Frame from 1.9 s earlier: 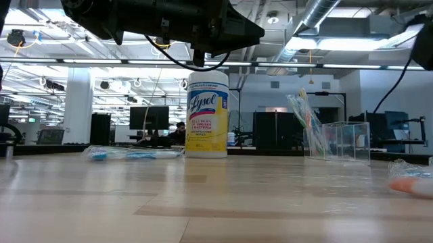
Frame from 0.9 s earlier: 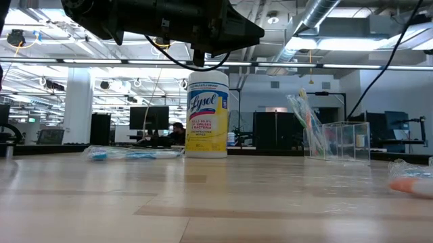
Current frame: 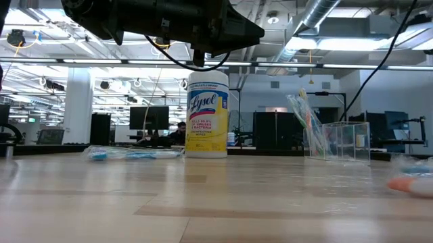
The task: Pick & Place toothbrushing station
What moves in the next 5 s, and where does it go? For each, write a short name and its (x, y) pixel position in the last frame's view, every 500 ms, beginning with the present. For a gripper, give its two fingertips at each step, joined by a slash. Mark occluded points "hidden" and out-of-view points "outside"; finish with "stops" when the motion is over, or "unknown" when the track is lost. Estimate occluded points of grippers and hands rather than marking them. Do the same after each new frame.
wrapped blue and white toothbrush: (419, 169) (416, 150) (396, 103) (359, 58) (320, 36) (290, 29) (275, 23) (272, 22) (269, 22) (268, 24) (259, 32)
robot's left gripper: (259, 39)/(263, 34) (259, 40)/(263, 34) (261, 36)/(265, 30) (267, 22)/(269, 18) outside (264, 22)/(268, 31) (263, 44)/(266, 56) (266, 42)/(269, 50) (268, 40)/(270, 46) (269, 46)/(269, 47) (259, 60)/(259, 61)

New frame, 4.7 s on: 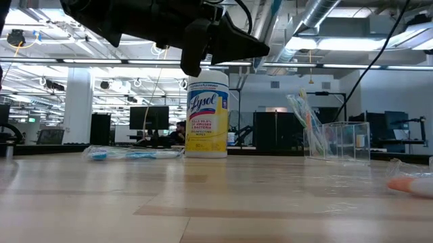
wrapped blue and white toothbrush: (267, 26) (254, 36) (256, 26) (257, 20) (257, 19) (257, 19) (257, 19) (257, 19) (257, 19) (260, 20) (272, 24)
robot's left gripper: (267, 51)/(267, 52) (253, 60)/(253, 60) (258, 44)/(259, 44) (262, 31)/(262, 30) (262, 30)/(262, 29) (262, 31)/(262, 30) (261, 34)/(262, 33) (261, 33)/(262, 32) (261, 33)/(262, 32) (261, 34)/(262, 32) (257, 40)/(261, 35)

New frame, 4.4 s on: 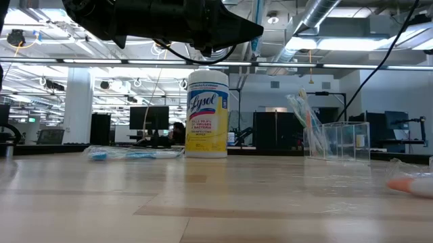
wrapped blue and white toothbrush: (257, 19) (269, 23) (281, 27) (308, 51) (315, 73) (316, 86) (317, 100) (319, 109) (321, 115) (323, 119) (320, 120)
robot's left gripper: (261, 33)/(262, 32) (257, 39)/(261, 35) (252, 49)/(257, 43) stops
robot's right gripper: outside outside outside (303, 31)/(303, 31) (309, 55)/(309, 55) (309, 67)/(309, 67) (309, 81)/(309, 81) (314, 97)/(314, 97) (316, 104)/(316, 104) stops

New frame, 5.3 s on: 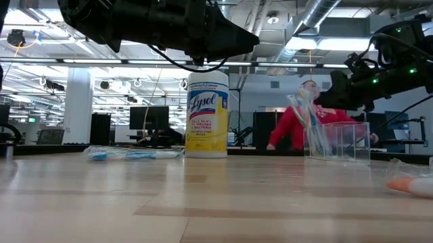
robot's right gripper: (314, 103)/(321, 106) (312, 100)/(320, 104) (309, 95)/(313, 99) (311, 85)/(311, 91) (338, 65)/(328, 75) (412, 64)/(389, 78) outside outside outside outside outside

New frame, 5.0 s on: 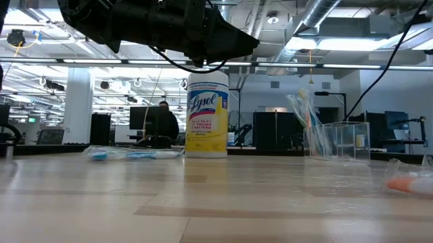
wrapped purple and white toothbrush: hidden hidden hidden (396, 168) (383, 171) (382, 174) (382, 174) (381, 171) (379, 164) (343, 100) (318, 59)
robot's left gripper: (252, 50)/(257, 45) (252, 50)/(257, 45) (252, 50)/(257, 45) (259, 39)/(259, 30) (259, 26)/(257, 14) (259, 26)/(257, 14) (259, 26)/(257, 14) (259, 26)/(257, 14) (259, 26)/(257, 14) (259, 32)/(258, 17) (256, 50)/(257, 32)
robot's right gripper: outside outside outside outside outside outside outside outside outside (388, 78)/(388, 78) (351, 66)/(351, 66)

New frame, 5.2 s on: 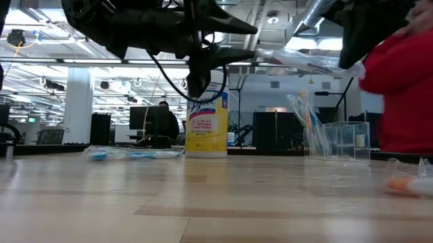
wrapped purple and white toothbrush: (310, 62) (302, 64) (298, 65) (300, 66) (299, 65) (298, 74) (293, 78) (288, 74) (287, 41) (288, 32) (288, 32)
robot's left gripper: (255, 54)/(257, 34) (251, 71)/(255, 52) (276, 78)/(282, 57) (275, 81)/(280, 59) (302, 85)/(308, 62) (296, 97)/(302, 77) (297, 96)/(298, 94) (287, 98)/(288, 96) (293, 67)/(294, 66) (295, 57)/(296, 55) (295, 56)/(296, 55)
robot's right gripper: (342, 68)/(342, 68) (330, 68)/(330, 68) (327, 68)/(327, 68) (326, 68)/(326, 68) (323, 69)/(323, 69) (324, 68)/(324, 68) (314, 55)/(313, 55) (321, 3)/(318, 8) (321, 14)/(320, 20) (304, 6)/(302, 18) (297, 2)/(295, 14)

